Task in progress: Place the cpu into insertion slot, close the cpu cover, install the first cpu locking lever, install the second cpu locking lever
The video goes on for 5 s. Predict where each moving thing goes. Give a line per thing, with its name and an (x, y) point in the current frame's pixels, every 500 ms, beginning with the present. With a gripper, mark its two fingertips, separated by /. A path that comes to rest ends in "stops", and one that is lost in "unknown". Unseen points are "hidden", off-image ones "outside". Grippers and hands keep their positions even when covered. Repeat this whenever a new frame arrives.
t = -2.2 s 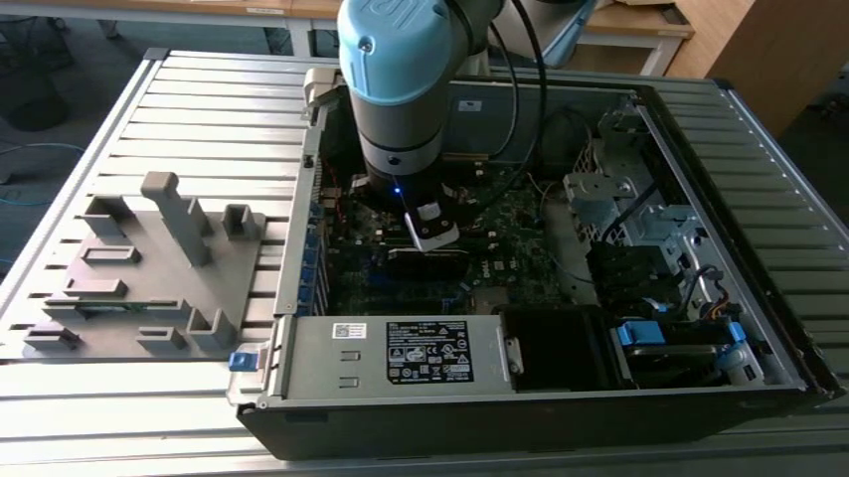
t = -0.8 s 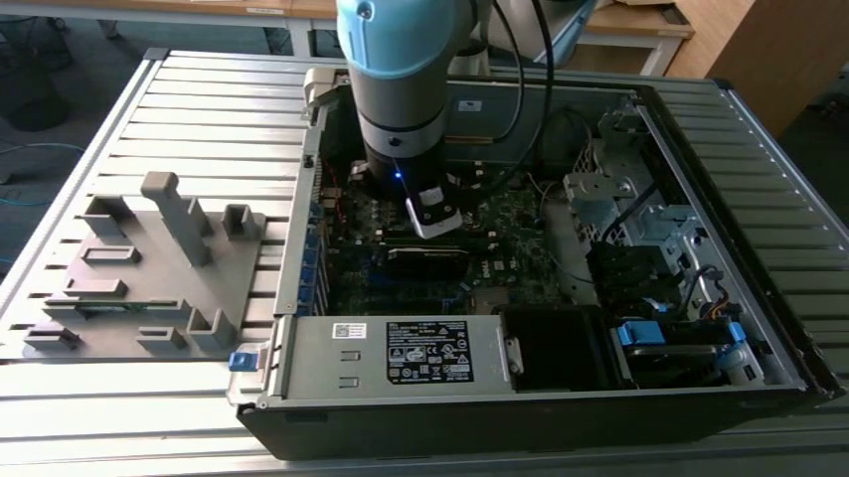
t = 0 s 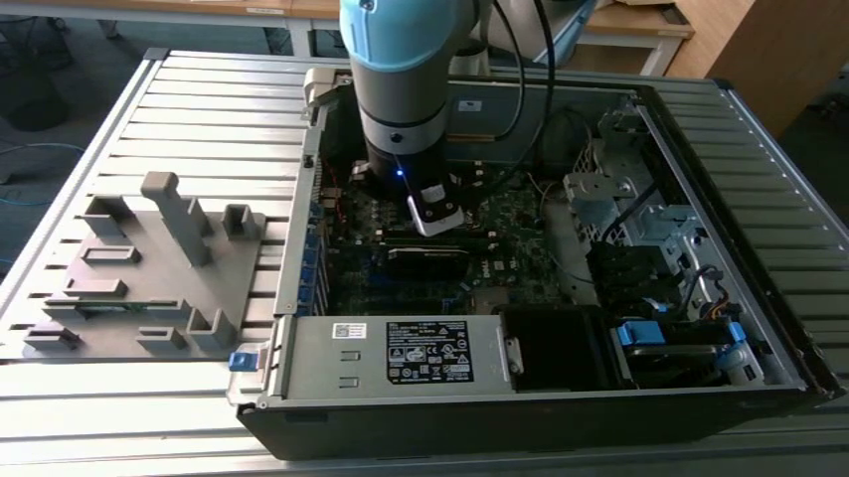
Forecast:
gripper: (413, 215)/(413, 215) (416, 215)/(416, 215) (424, 215)/(424, 215) (430, 216)/(430, 216) (431, 215)/(431, 215) (432, 212)/(432, 212) (432, 210)/(432, 210) (434, 208)/(433, 208) (436, 206)/(436, 206) stops

